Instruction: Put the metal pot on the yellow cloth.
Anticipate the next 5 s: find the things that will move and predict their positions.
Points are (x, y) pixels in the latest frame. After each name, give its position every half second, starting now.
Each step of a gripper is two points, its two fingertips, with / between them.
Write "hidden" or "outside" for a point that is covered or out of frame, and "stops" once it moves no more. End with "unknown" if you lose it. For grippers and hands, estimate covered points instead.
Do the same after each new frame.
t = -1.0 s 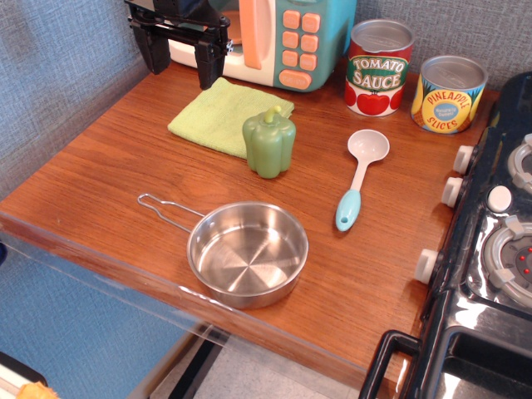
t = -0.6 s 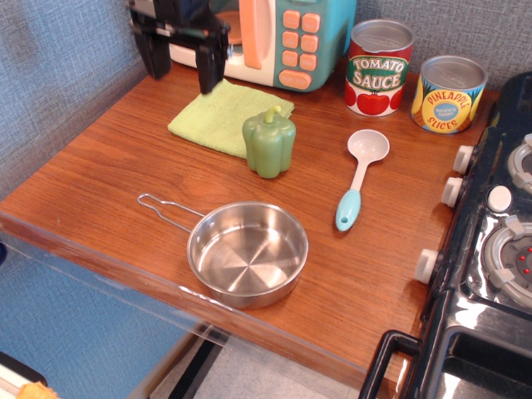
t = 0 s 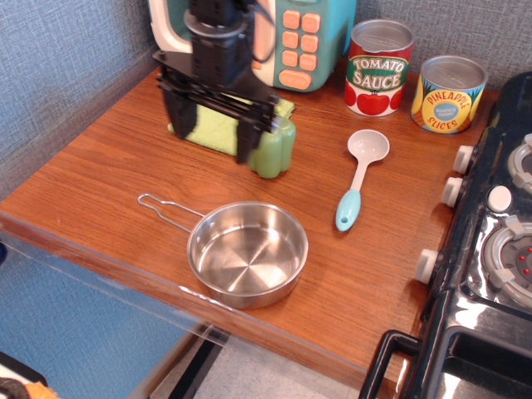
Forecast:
metal pot with wire handle: (245, 253) (246, 253) (251, 257) (248, 257) (223, 248) (179, 141) (182, 75) (197, 66) (200, 81) (210, 96) (221, 109)
black robot gripper: (183, 137)/(244, 162) (233, 221)/(290, 257) (248, 275)/(292, 304) (266, 298)/(289, 320) (258, 288)/(273, 301) (225, 175)/(239, 185) (217, 106)/(228, 112) (226, 94)/(236, 99) (230, 108)/(240, 113) (231, 106)/(249, 115) (218, 91)/(256, 109)

